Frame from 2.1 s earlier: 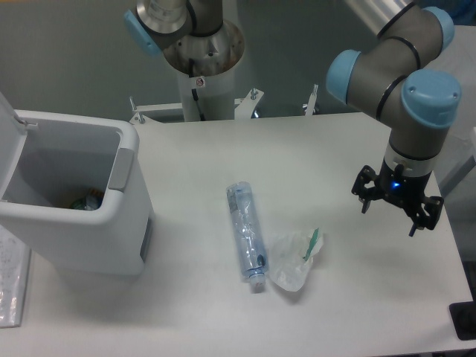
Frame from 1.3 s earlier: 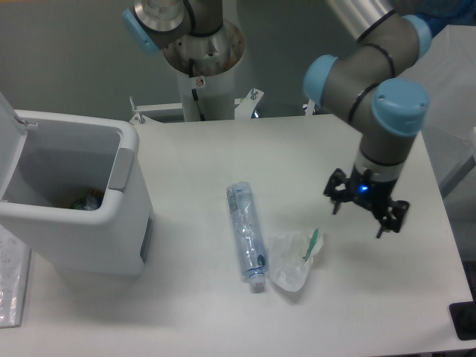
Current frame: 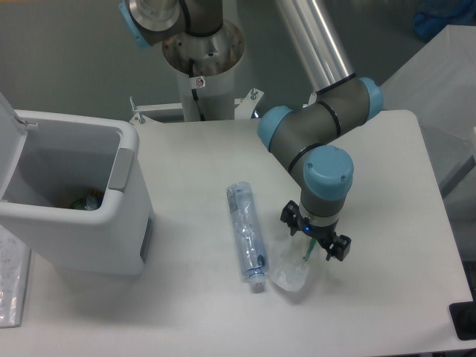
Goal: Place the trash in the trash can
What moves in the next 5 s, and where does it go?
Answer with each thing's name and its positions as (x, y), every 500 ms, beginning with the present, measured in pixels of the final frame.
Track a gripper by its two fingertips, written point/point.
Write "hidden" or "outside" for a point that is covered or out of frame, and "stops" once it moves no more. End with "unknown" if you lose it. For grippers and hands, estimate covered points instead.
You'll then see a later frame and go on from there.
crumpled white plastic wrapper: (295, 260) (297, 265) (300, 266) (267, 263) (191, 232) (103, 199) (50, 189) (58, 187) (87, 195) stops
gripper: (332, 258)/(298, 235) (309, 244)/(309, 244) (322, 250)/(322, 250) (286, 247)/(286, 247) (210, 211)/(210, 211) (131, 188)/(131, 188) (58, 178)/(58, 178) (82, 173)/(39, 140) (154, 201)/(102, 174) (272, 252)/(217, 234) (306, 276)/(259, 268)

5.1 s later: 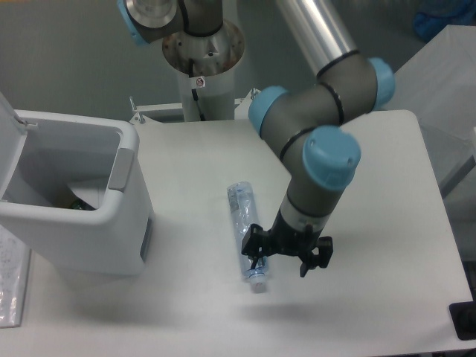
clear plastic water bottle: (248, 235) (248, 235) hidden hidden hidden (267, 233) (234, 226) (172, 182) (68, 161) (44, 170) (83, 168)
gripper: (304, 274)/(259, 266) (296, 278)/(253, 271) (280, 283)/(240, 278) (271, 281)/(250, 280) (261, 277)/(257, 276) (278, 286)/(274, 285) (256, 273)/(250, 272) (179, 206)/(172, 201) (51, 174)/(44, 167) (12, 198)/(5, 190) (47, 195)/(5, 138)

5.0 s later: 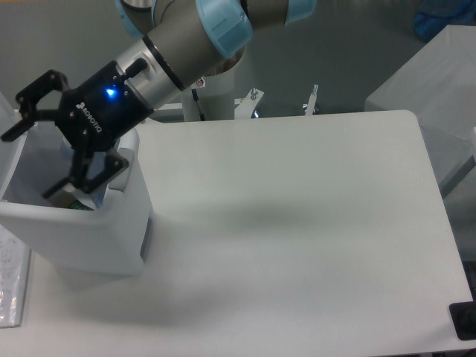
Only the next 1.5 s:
clear plastic water bottle: (83, 168) (94, 167) stops
gripper: (47, 195)/(5, 138) (148, 190)/(97, 140) (298, 212)/(239, 183) (384, 231)/(331, 218)

